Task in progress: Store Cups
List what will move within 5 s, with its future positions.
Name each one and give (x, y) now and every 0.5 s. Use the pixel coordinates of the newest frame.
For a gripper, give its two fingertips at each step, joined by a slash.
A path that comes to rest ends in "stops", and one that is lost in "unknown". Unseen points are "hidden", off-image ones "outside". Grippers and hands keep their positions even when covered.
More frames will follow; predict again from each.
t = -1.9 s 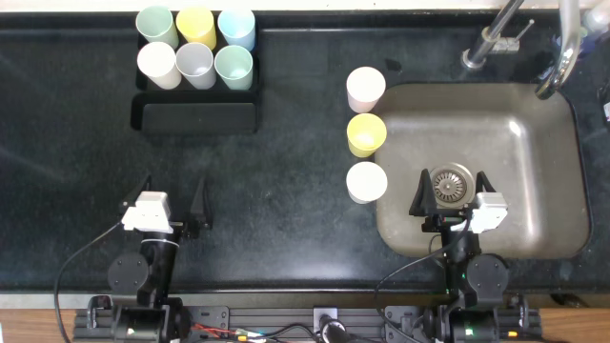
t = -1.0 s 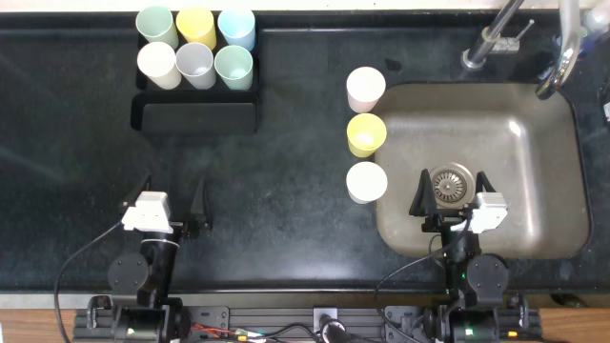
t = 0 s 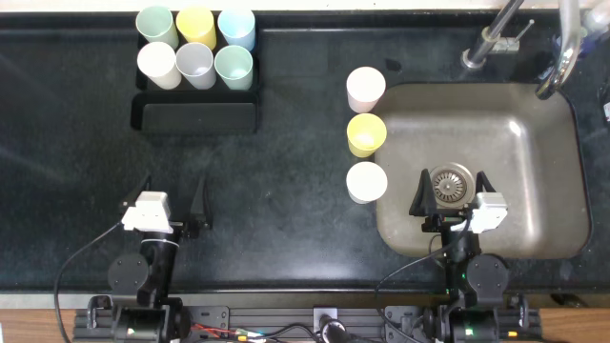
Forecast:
robot's left gripper: (152, 176)/(201, 179) (152, 176)/(201, 179) (164, 142)/(210, 141) (253, 91)/(299, 99) (311, 77)/(359, 90) (333, 68)/(382, 75) (323, 76)/(370, 73) (316, 81)/(361, 75) (320, 86)/(364, 81) (322, 94)/(363, 89) (344, 88)/(344, 88)

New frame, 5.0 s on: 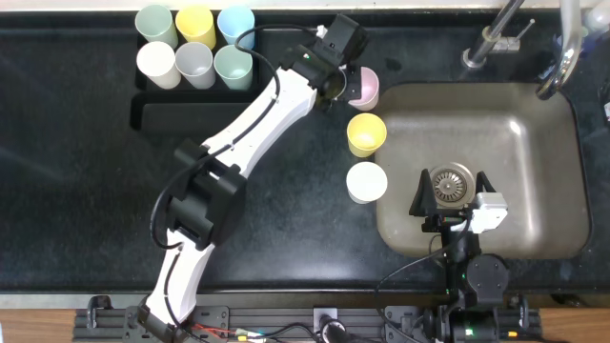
pink cup: (360, 89) (328, 86) (195, 95) (137, 108) (146, 106) stops
robot's left gripper: (344, 88)/(344, 88) (305, 88)/(305, 88) (174, 104)/(174, 103) (122, 125)/(122, 125) (131, 122)/(132, 122) (131, 117)/(131, 117) (134, 117)/(134, 117) (138, 117)/(138, 117) (134, 127)/(145, 106) (124, 130)/(144, 91) (97, 97)/(139, 57)

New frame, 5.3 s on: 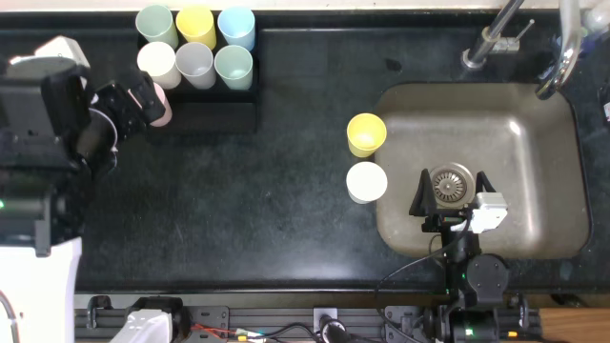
yellow cup: (366, 134) (366, 134) (366, 134) (366, 134) (366, 134) (366, 134) (364, 133) (320, 116) (246, 100) (178, 108) (181, 106)
robot's left gripper: (94, 108)/(146, 78) (214, 79)/(265, 71) (309, 88)/(355, 92) (308, 115)/(353, 122) (315, 126)/(359, 135) (324, 127)/(353, 133) (341, 128)/(342, 128) (340, 123)/(340, 123) (209, 106)/(209, 106) (158, 123)/(158, 123) (162, 121)/(162, 121)

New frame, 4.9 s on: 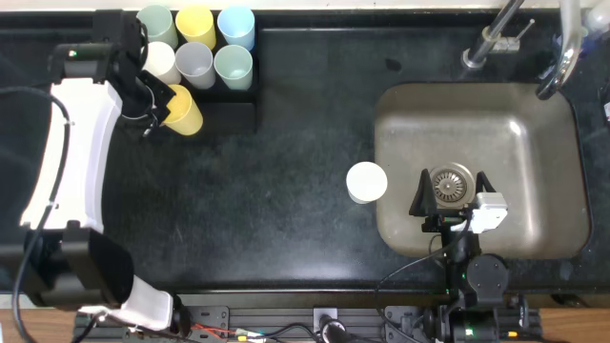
yellow cup: (178, 109) (184, 102) (186, 100) (187, 99) (189, 102) stops
robot's left gripper: (161, 122)/(161, 122) (172, 109)/(172, 109) (169, 114)/(169, 114) (171, 109)/(171, 109) (173, 113)/(173, 113) (175, 111)/(175, 111) (178, 110)/(178, 110) (174, 112)/(182, 102) (160, 110)/(181, 82) (127, 102)/(171, 65) (124, 123)/(175, 108)

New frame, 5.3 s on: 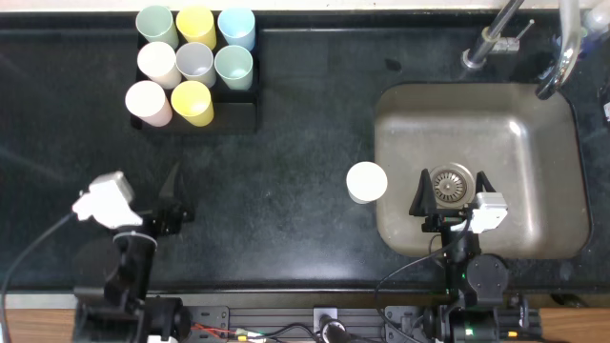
robot's left gripper: (129, 173)/(177, 163) (113, 155)/(169, 160) (136, 166)/(186, 168) (149, 177)/(196, 177) stops
robot's right gripper: (426, 170)/(477, 172) (426, 170)/(477, 172) (426, 170)/(477, 172) (426, 170)/(477, 172) (426, 170)/(477, 172) (426, 170)/(477, 172) (426, 170)/(477, 172) (426, 170)/(477, 172) (434, 180)/(481, 186) (361, 180)/(403, 175) (352, 179)/(383, 175)

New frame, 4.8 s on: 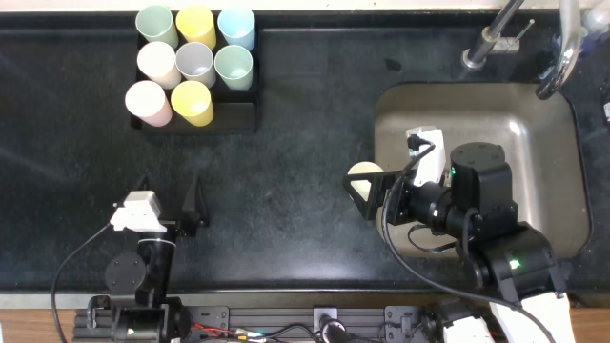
white cup: (366, 182) (366, 182) (366, 182) (366, 182) (366, 182) (366, 182) (367, 180) (369, 178) (362, 159) (317, 117) (235, 79)
robot's right gripper: (345, 181)/(384, 175) (355, 182)/(397, 180) (379, 174)/(424, 189) (368, 168)/(412, 186) (365, 176)/(410, 191) (366, 178)/(410, 192) (369, 184)/(410, 197) (376, 183)/(402, 191) (379, 176)/(380, 176) (344, 116)/(345, 117) (255, 82)/(256, 82)

